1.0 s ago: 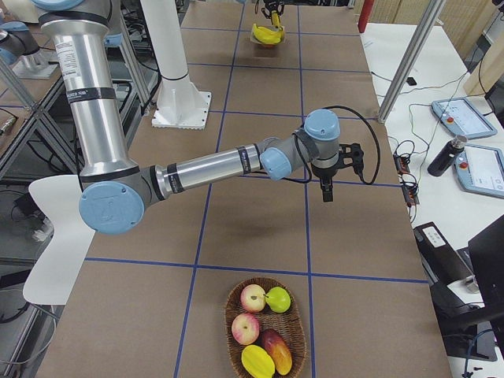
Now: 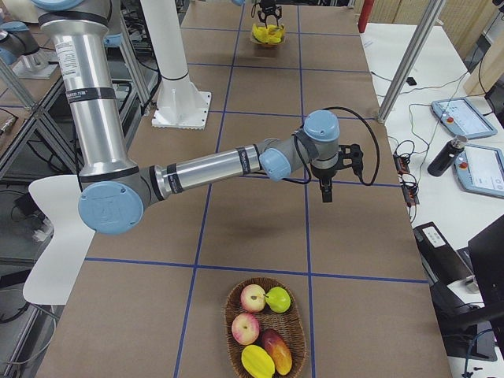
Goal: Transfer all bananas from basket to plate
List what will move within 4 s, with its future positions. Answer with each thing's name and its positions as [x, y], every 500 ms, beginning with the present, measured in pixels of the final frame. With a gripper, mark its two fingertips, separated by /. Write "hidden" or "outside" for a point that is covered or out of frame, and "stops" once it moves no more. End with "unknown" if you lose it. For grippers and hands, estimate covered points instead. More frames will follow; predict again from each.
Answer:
robot's left gripper: [277, 27]/[267, 29] [280, 25]/[266, 28] [290, 11]/[277, 15] outside/[283, 4] outside outside outside stops
robot's right gripper: [324, 175]/[327, 199] [324, 175]/[327, 199] [321, 179]/[324, 203] [318, 183]/[319, 207] [310, 192]/[311, 217] [289, 220]/[290, 245] [277, 237]/[276, 263] [275, 239]/[275, 265] [273, 241]/[272, 267]

